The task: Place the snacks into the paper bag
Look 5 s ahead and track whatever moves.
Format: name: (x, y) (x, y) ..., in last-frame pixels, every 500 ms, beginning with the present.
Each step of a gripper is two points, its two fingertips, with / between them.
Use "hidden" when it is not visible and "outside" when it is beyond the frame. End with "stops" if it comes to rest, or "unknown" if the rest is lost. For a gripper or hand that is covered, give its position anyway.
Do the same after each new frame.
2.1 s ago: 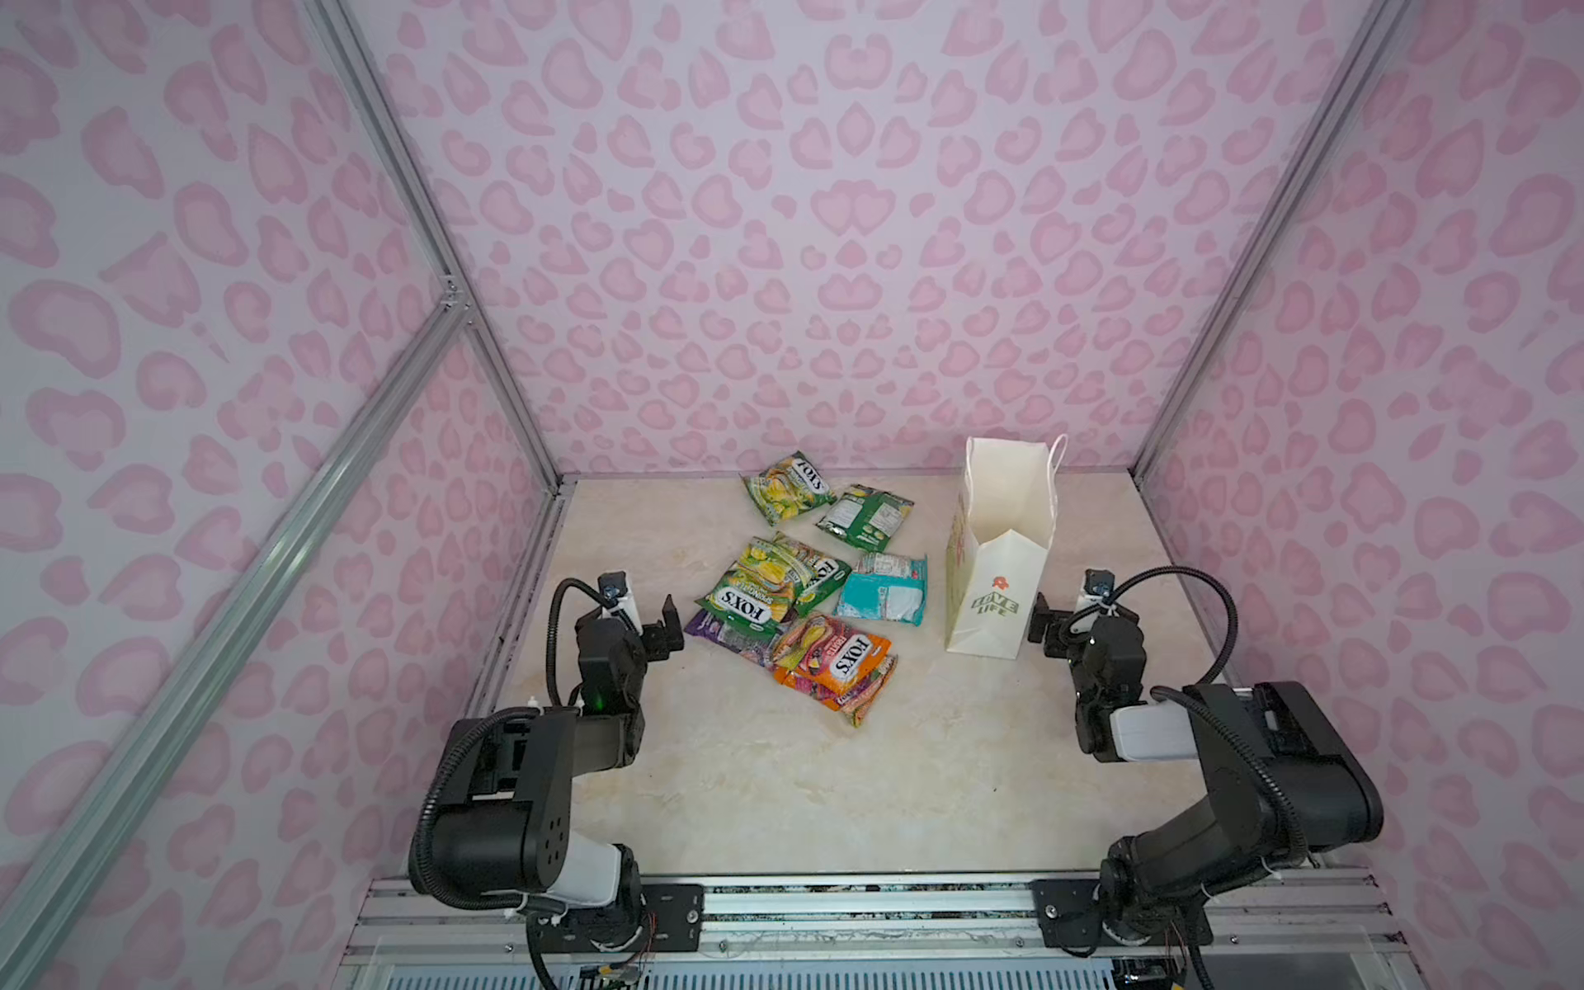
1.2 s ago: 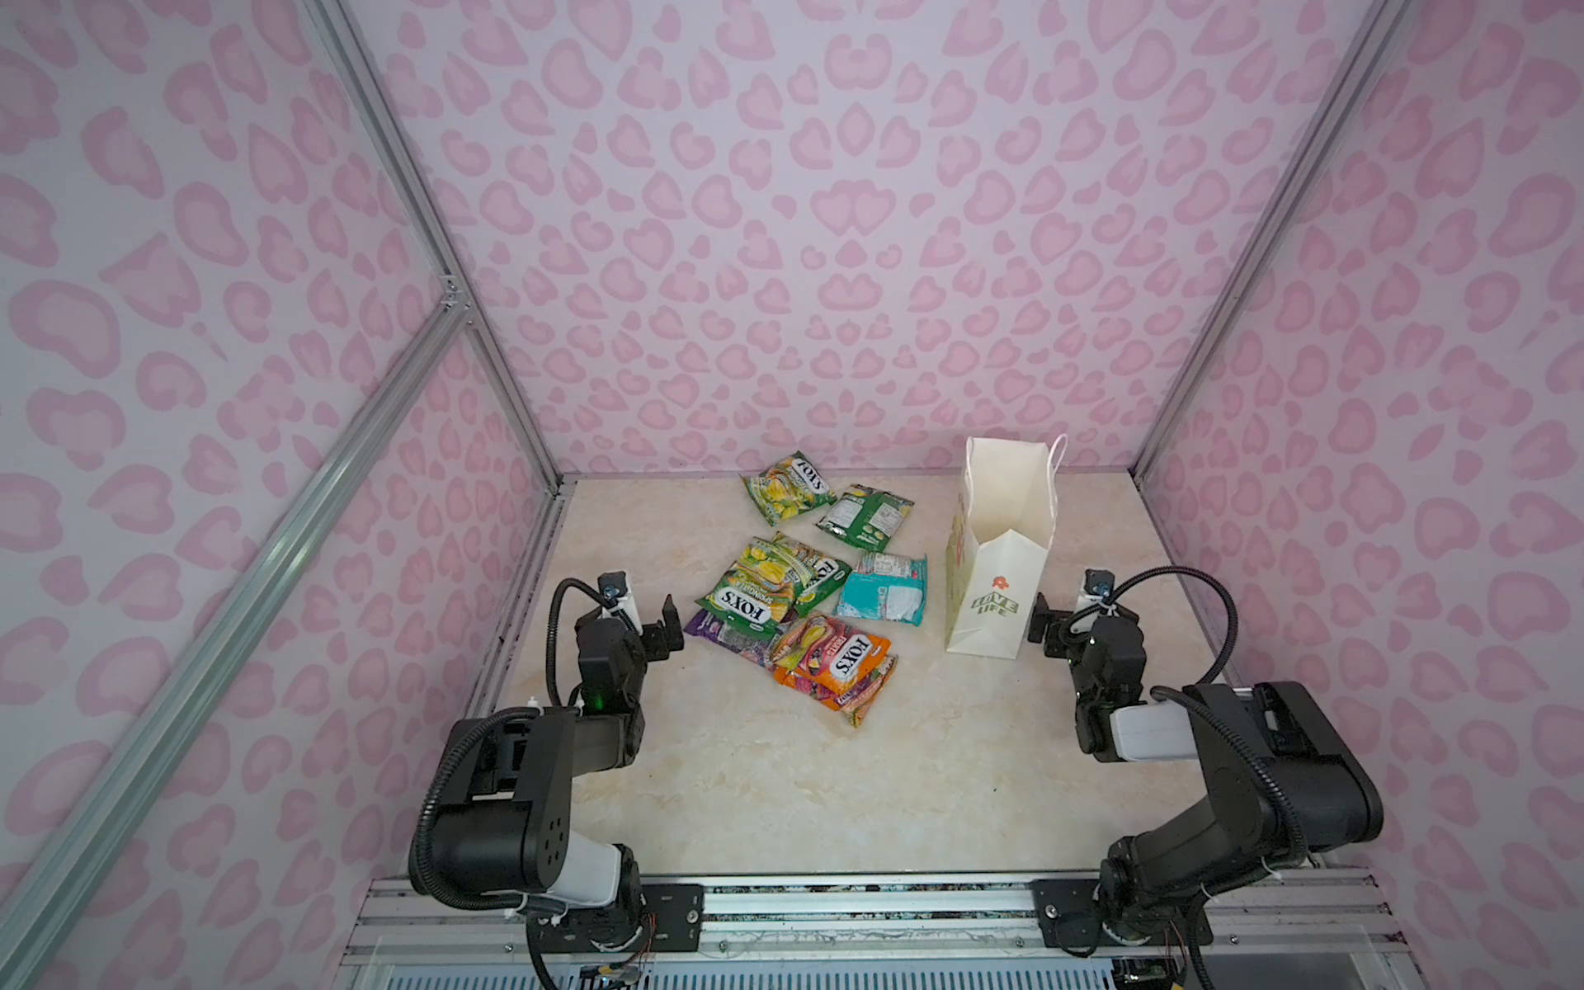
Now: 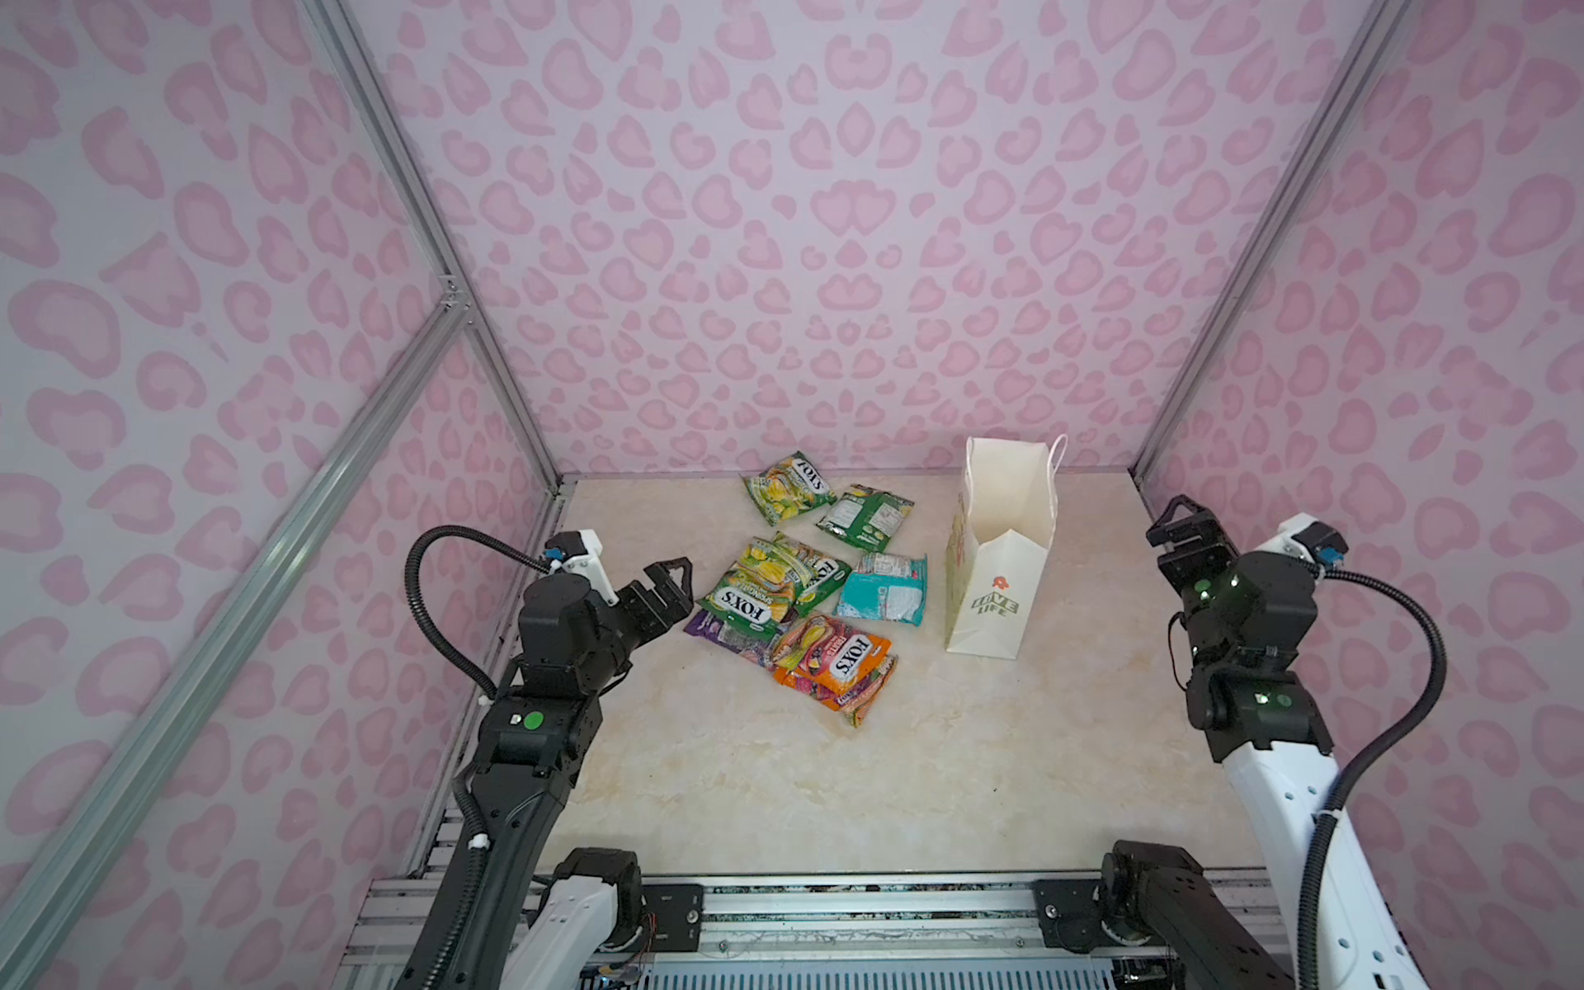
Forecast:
white paper bag: (1000, 547) (1000, 547) (1000, 547) (1003, 548) (1000, 572) (994, 593) (990, 602) stops
robot's left gripper: (637, 592)/(686, 562) (660, 616)/(714, 601) (654, 629)/(711, 616) (656, 628)/(712, 615) (667, 641)/(719, 620) (687, 644)/(733, 613) (697, 627)/(732, 593) (703, 613)/(723, 588) (716, 607)/(727, 592) (726, 583)/(727, 581) (733, 548)/(734, 547)
robot's right gripper: (1178, 501)/(1216, 556) (1031, 487)/(1098, 510) (1045, 501)/(1088, 513) (1056, 515)/(1059, 516) (1054, 535)/(1056, 536) (1043, 563)/(1046, 564) (1040, 571)/(1043, 572) stops

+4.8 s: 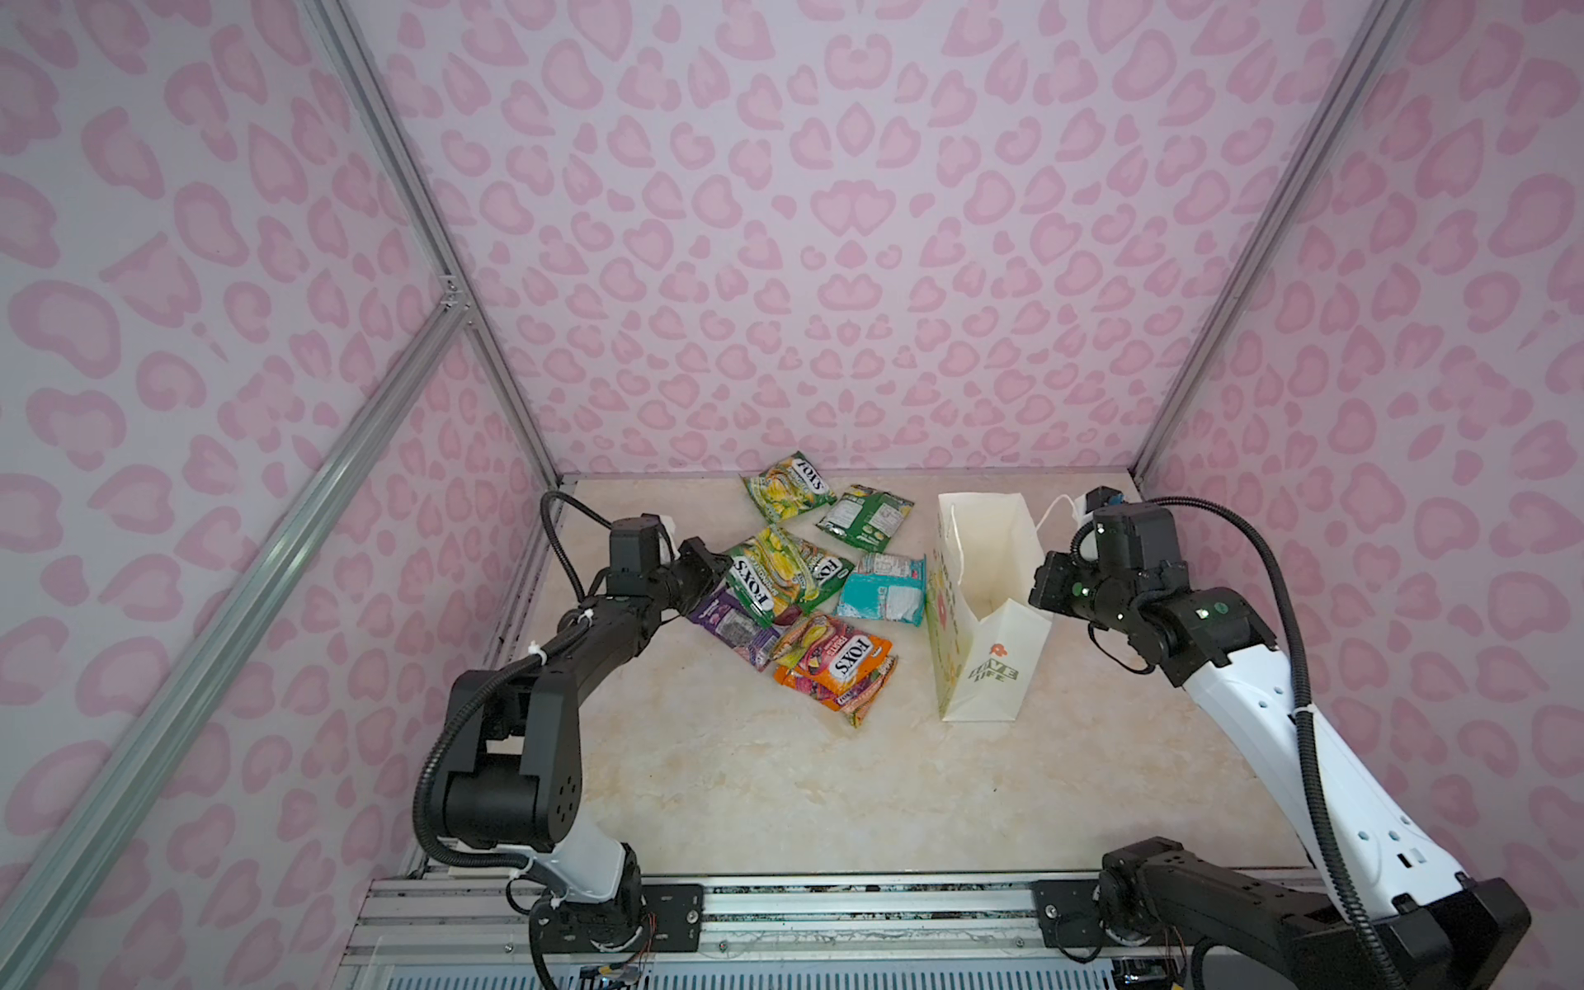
green and yellow Fox's packet: (762, 574) (796, 540) (859, 490) (923, 441) (1000, 453) (983, 525) (960, 557) (960, 614) stops
robot's left gripper: (731, 562)/(733, 561) (727, 541)/(729, 540) (781, 490)/(783, 490) (904, 406)/(906, 406) (999, 418)/(1001, 418) (992, 487)/(994, 487) (980, 509)/(983, 508) (987, 513)/(1031, 502) (933, 509)/(1006, 514) (942, 518)/(966, 518) (958, 527)/(960, 527)
robot's right gripper: (1036, 574)/(1039, 574) (1035, 574)/(1037, 575) (1033, 569)/(1035, 570) (1033, 569)/(1036, 569) (1031, 569)/(1034, 569) (1031, 574)/(1034, 575) (1034, 576)/(1036, 577) (1033, 576)/(1036, 577) (1035, 576)/(1037, 577) (1021, 564)/(1058, 574) (1035, 528)/(1068, 537)

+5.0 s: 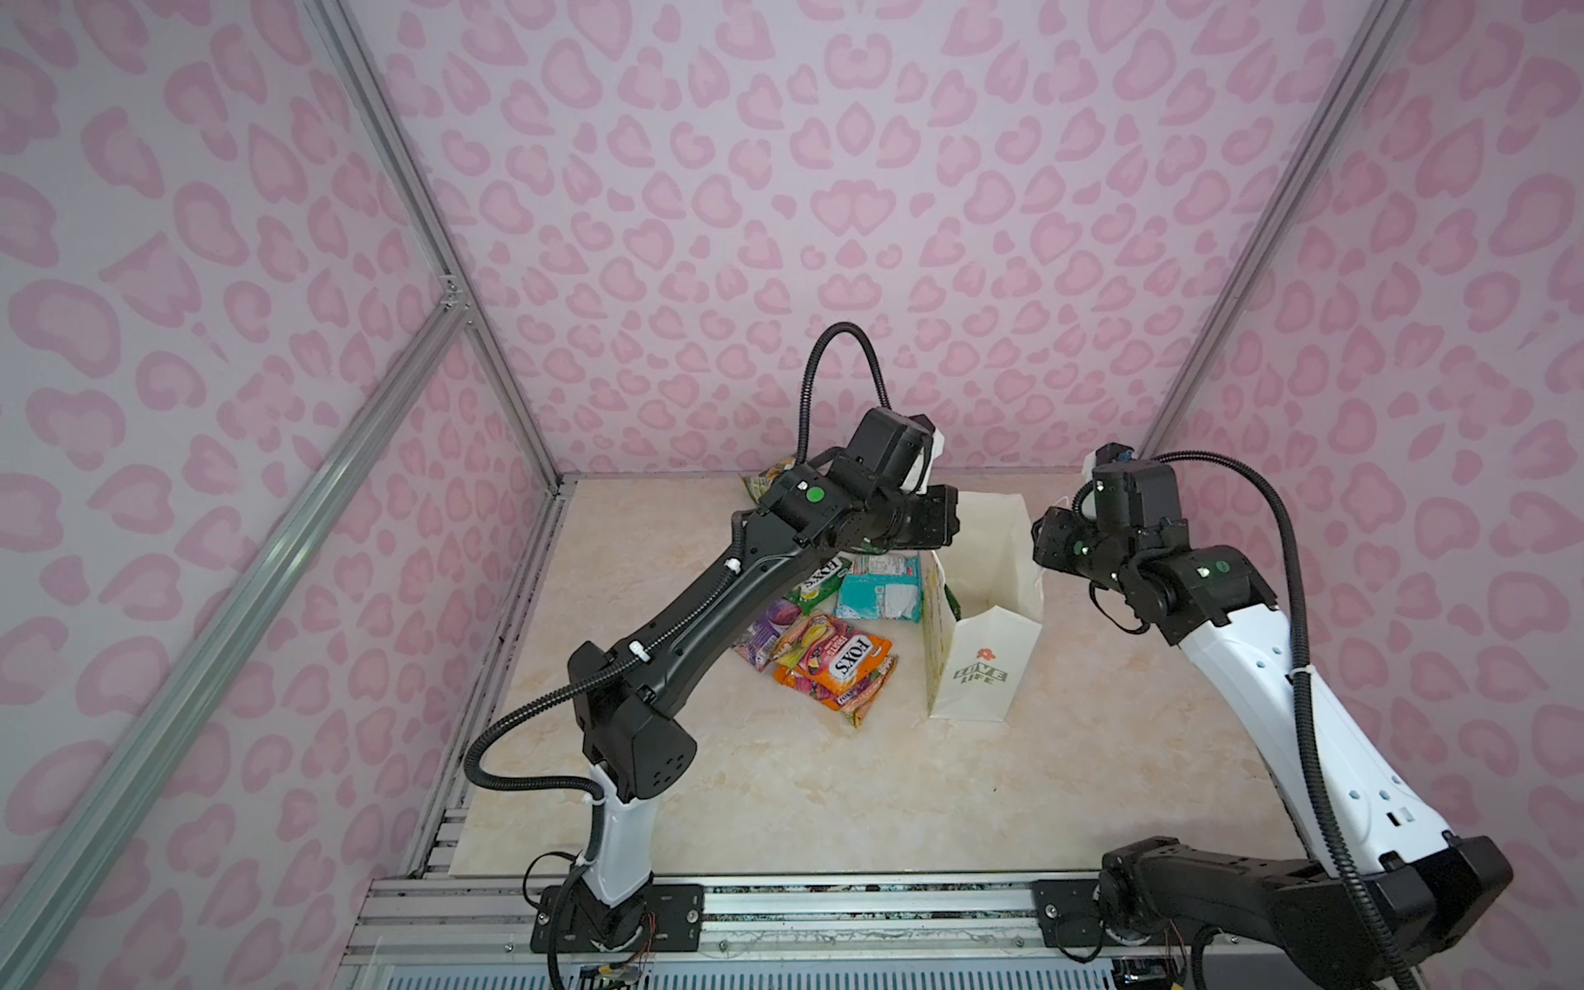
robot's left gripper: (958, 527)/(960, 527) (951, 530)/(972, 529) (882, 519)/(944, 523) (769, 514)/(812, 508) (714, 620)/(751, 587) (704, 658)/(742, 621) (709, 626)/(739, 594) (722, 624)/(745, 600) (757, 617)/(774, 595) (763, 603)/(768, 596) (761, 590)/(763, 587)
robot's right gripper: (1035, 528)/(1068, 537) (1050, 532)/(1054, 533) (1050, 532)/(1053, 533) (1050, 531)/(1052, 532) (1042, 536)/(1045, 537) (1032, 545)/(1036, 546) (1034, 541)/(1038, 542) (1029, 544)/(1032, 545) stops

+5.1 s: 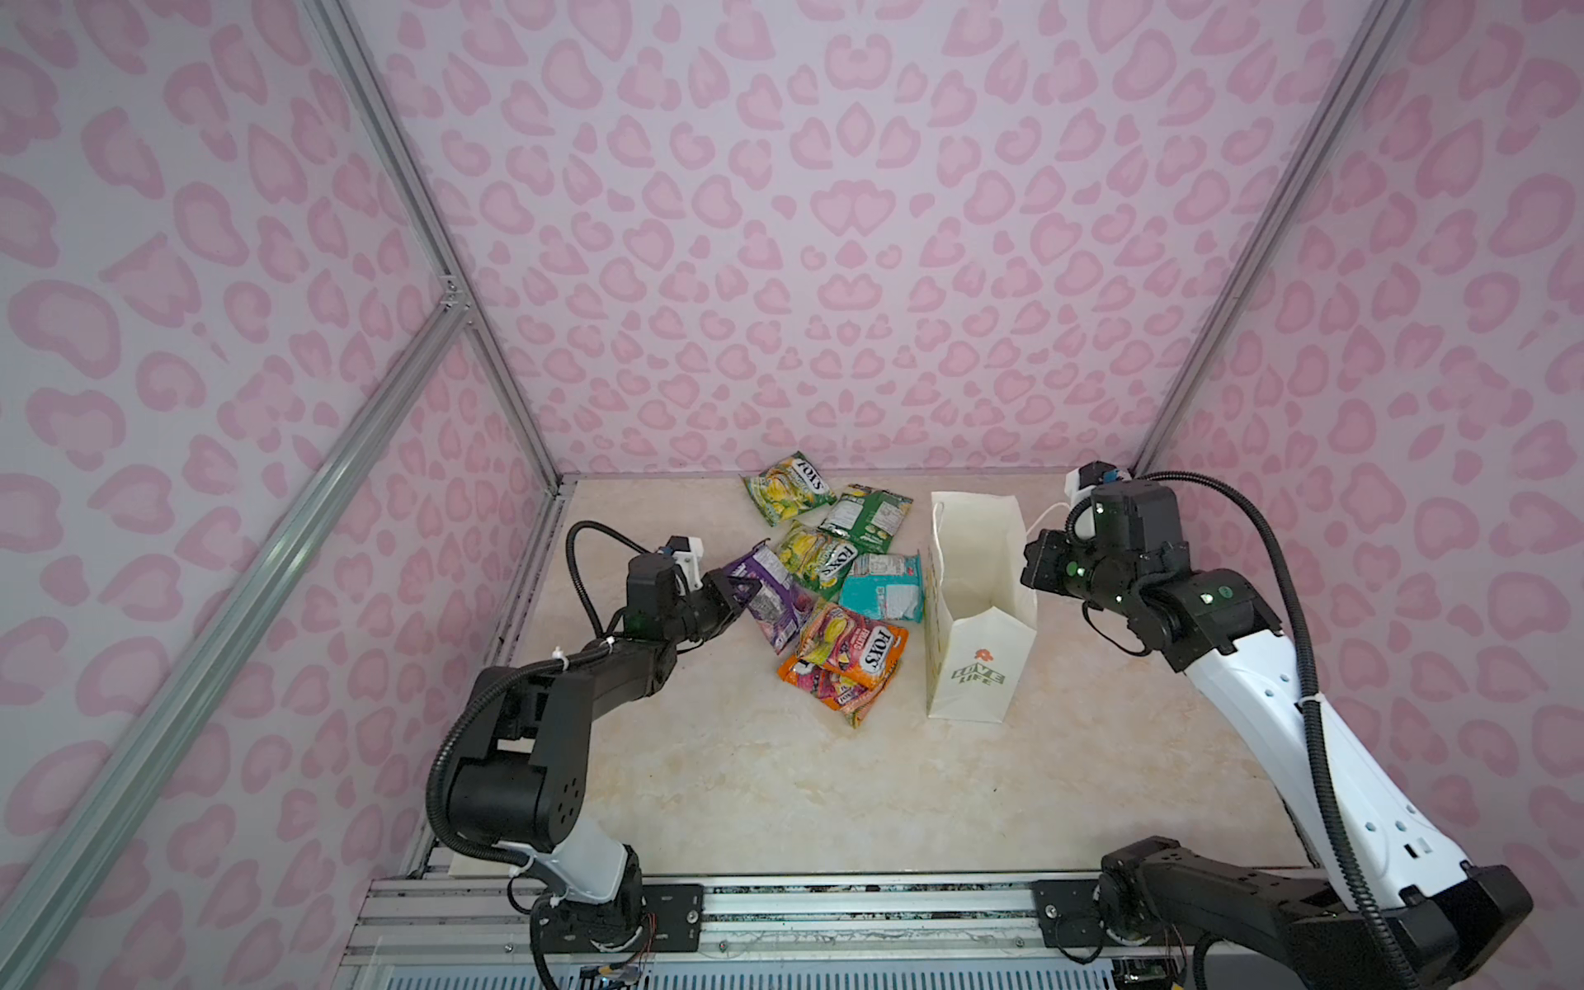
purple snack packet: (770, 594) (745, 596) (738, 579) (767, 522) (908, 438) (985, 463) (983, 502) (983, 547) (973, 578) (961, 597) (958, 601)
robot's left gripper: (759, 587)/(761, 585) (736, 587)/(740, 584) (730, 569)/(734, 567) (762, 516)/(767, 514) (894, 429)/(900, 429) (981, 451)/(988, 451) (985, 487)/(992, 487) (988, 534)/(995, 535) (986, 555)/(992, 556) (984, 563)/(1009, 567) (949, 527)/(1018, 539)

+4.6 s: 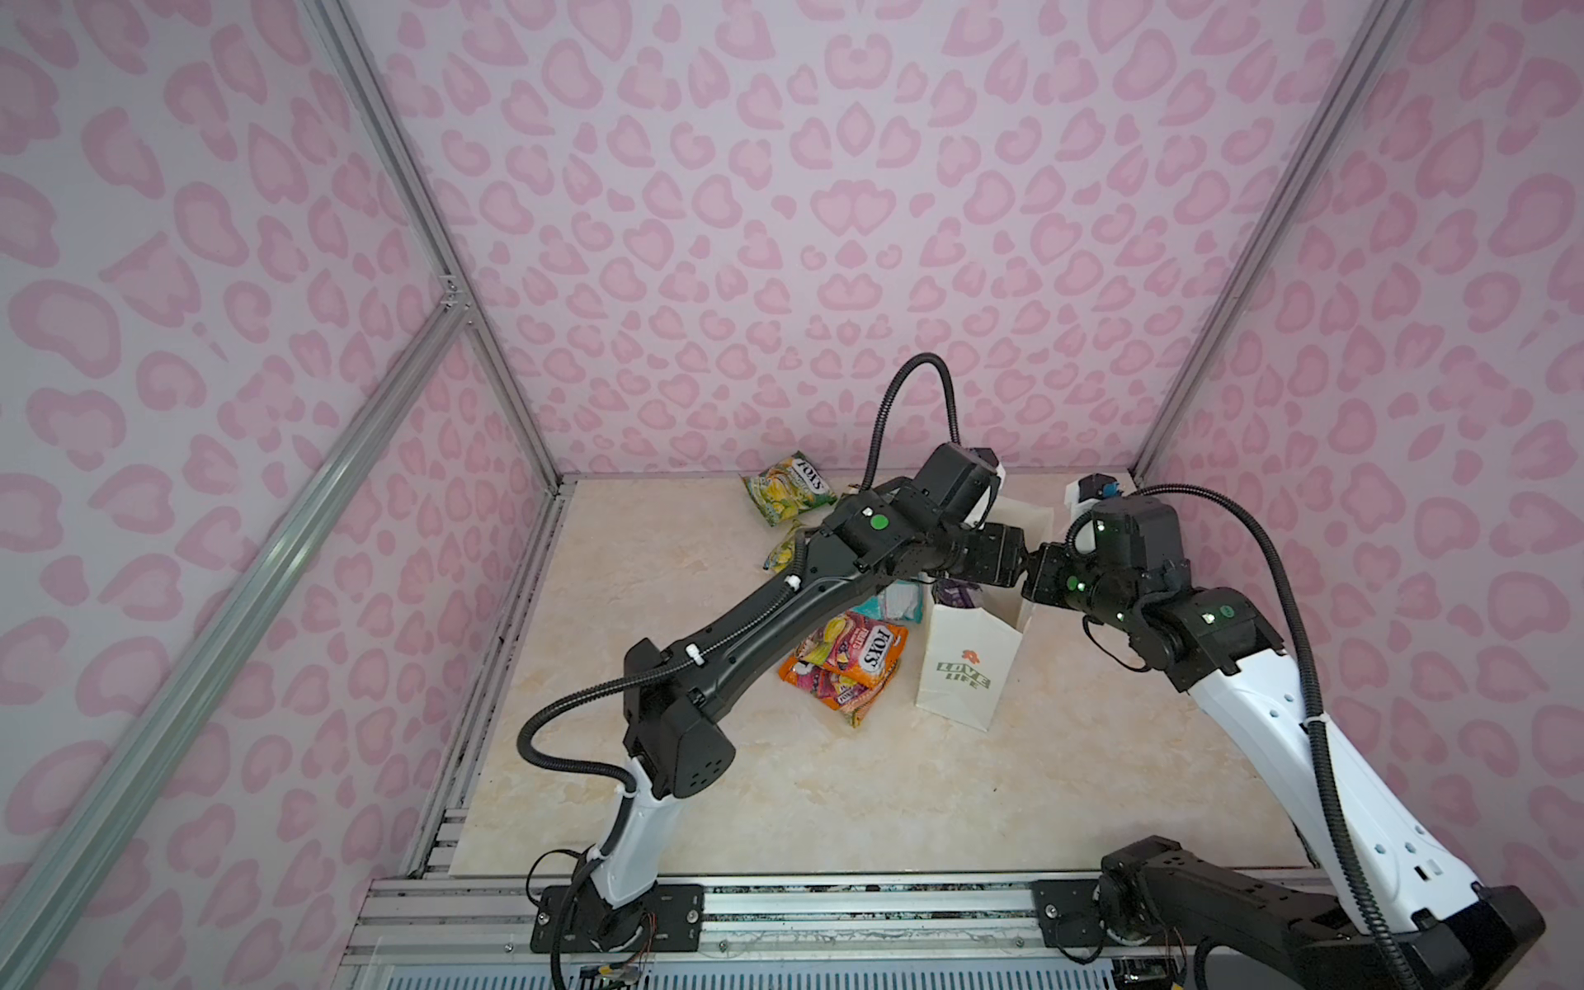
orange Fox's packet: (851, 646) (851, 646) (851, 646) (851, 646) (851, 646) (851, 646) (851, 646) (856, 638) (837, 633) (790, 633) (785, 640)
robot's left gripper: (981, 555)/(1029, 562) (913, 522)/(981, 534) (763, 535)/(828, 538) (715, 625)/(770, 606) (745, 674)/(787, 648) (774, 681)/(814, 655) (787, 649)/(824, 631) (815, 649)/(834, 641) (819, 596)/(822, 596) (751, 619)/(757, 616) (718, 665)/(759, 628)

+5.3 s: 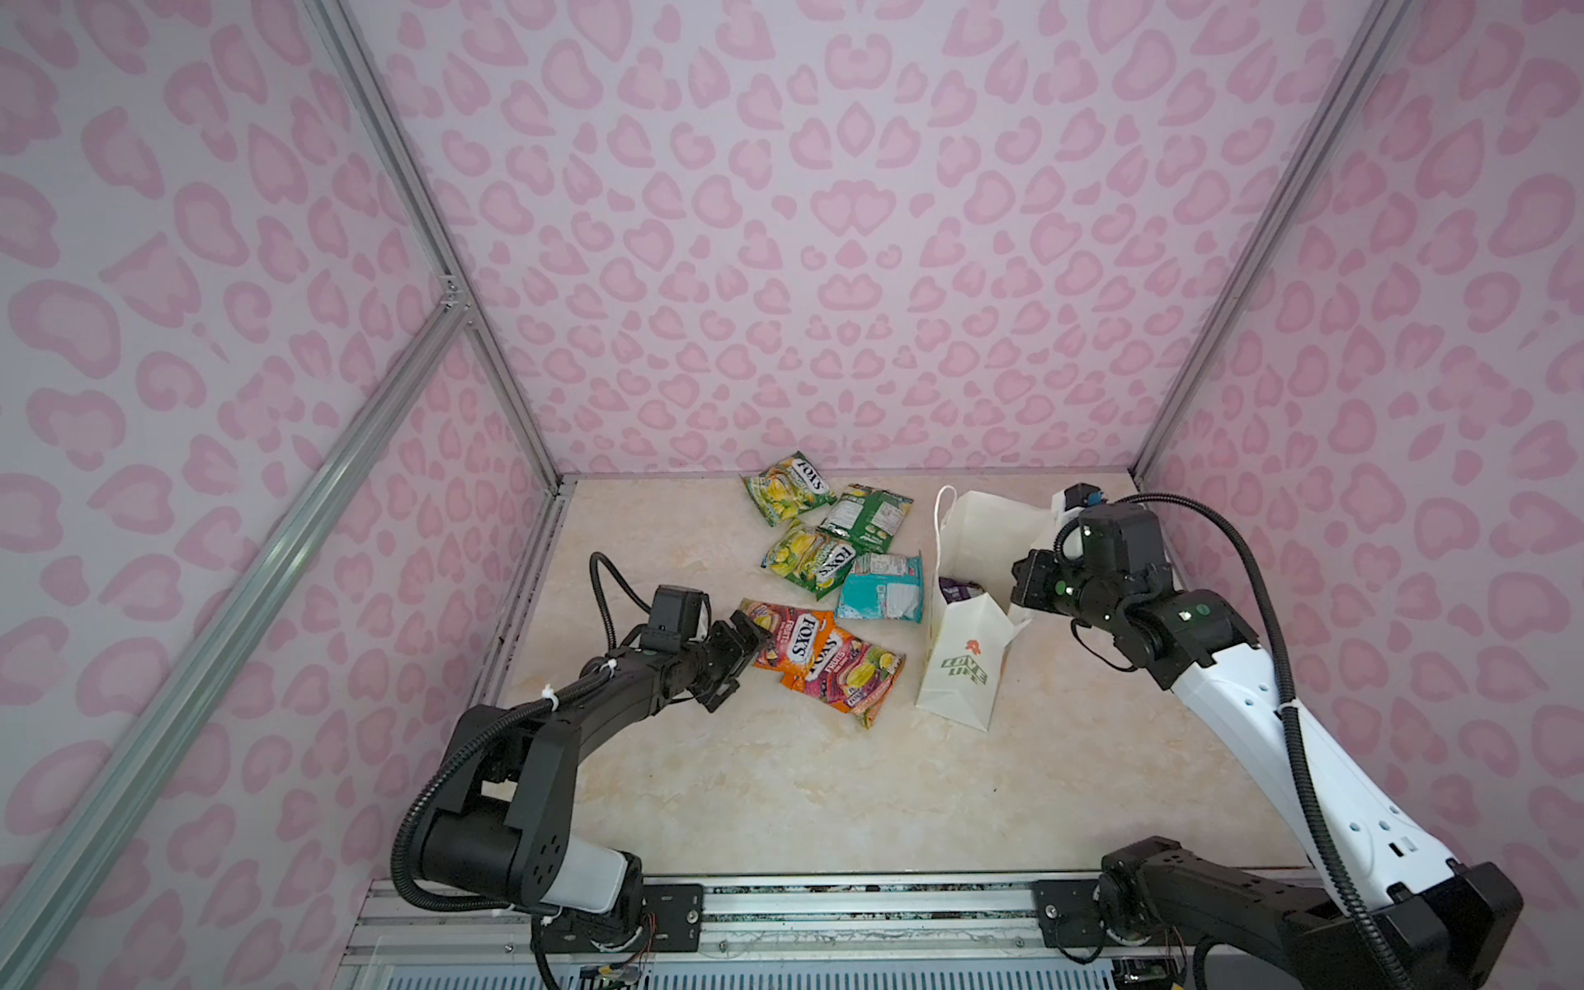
orange Fox's packet: (789, 641) (789, 629) (787, 614) (775, 592) (762, 592) (784, 712) (788, 750) (785, 752) (785, 752) (780, 750) (761, 759)
robot's left gripper: (739, 682)/(772, 638) (766, 661)/(785, 616) (773, 637)/(777, 623) (761, 594)/(767, 585) (744, 560)/(753, 554) (816, 498)/(829, 497) (758, 630)/(823, 630) (791, 735)/(854, 756) (779, 732)/(837, 755) (768, 713)/(815, 726) (766, 723)/(778, 727)

